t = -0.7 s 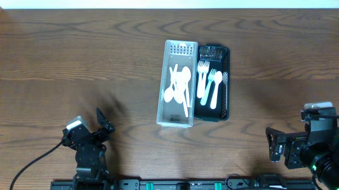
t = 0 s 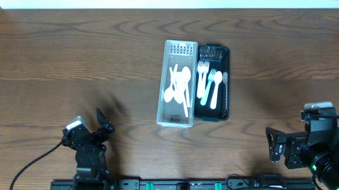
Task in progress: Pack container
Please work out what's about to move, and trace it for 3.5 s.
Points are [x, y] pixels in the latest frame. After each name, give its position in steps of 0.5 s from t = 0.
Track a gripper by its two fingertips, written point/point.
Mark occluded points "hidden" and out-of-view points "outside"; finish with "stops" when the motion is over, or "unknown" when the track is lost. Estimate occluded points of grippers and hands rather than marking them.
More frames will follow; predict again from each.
robot's right gripper: [267, 130]/[304, 127] [266, 108]/[303, 106] [248, 118]/[276, 117] [245, 122]/[273, 121] stops

